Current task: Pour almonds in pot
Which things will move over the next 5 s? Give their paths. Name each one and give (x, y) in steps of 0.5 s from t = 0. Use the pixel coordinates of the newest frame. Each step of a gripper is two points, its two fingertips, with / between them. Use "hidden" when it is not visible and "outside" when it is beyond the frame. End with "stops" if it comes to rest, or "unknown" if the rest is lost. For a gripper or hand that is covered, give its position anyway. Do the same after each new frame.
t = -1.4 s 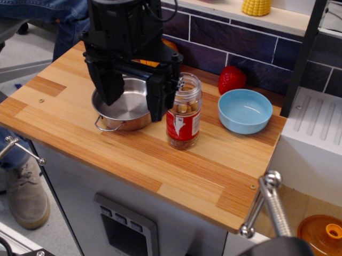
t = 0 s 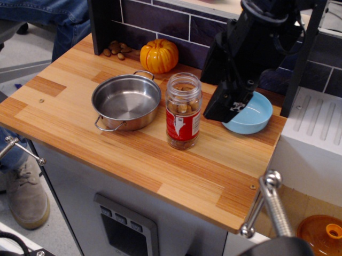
clear almond jar with red label: (183, 113) (181, 112) (172, 109) (170, 111) (159, 120) (155, 108) (167, 96) (179, 84) (179, 67) (175, 48) (174, 37)
black robot gripper: (209, 116)/(205, 80) (202, 131)/(204, 97) (192, 131)/(195, 97) (179, 128)/(184, 97) (152, 141)/(162, 109) (151, 126)/(159, 97) (165, 113)/(176, 87) (179, 99)/(192, 78) (180, 78)/(195, 58) (176, 56)/(191, 38) (175, 45)/(189, 27)

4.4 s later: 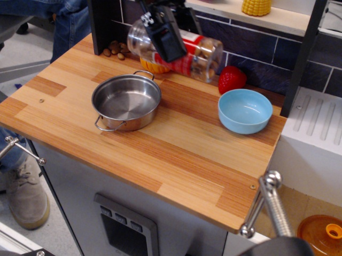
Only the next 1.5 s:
clear almond jar with red label: (175, 51) (174, 40) (172, 30) (166, 24)
black robot gripper: (176, 58)/(191, 40) (175, 47)/(189, 29) (173, 38)/(186, 20) (168, 31)/(182, 14)

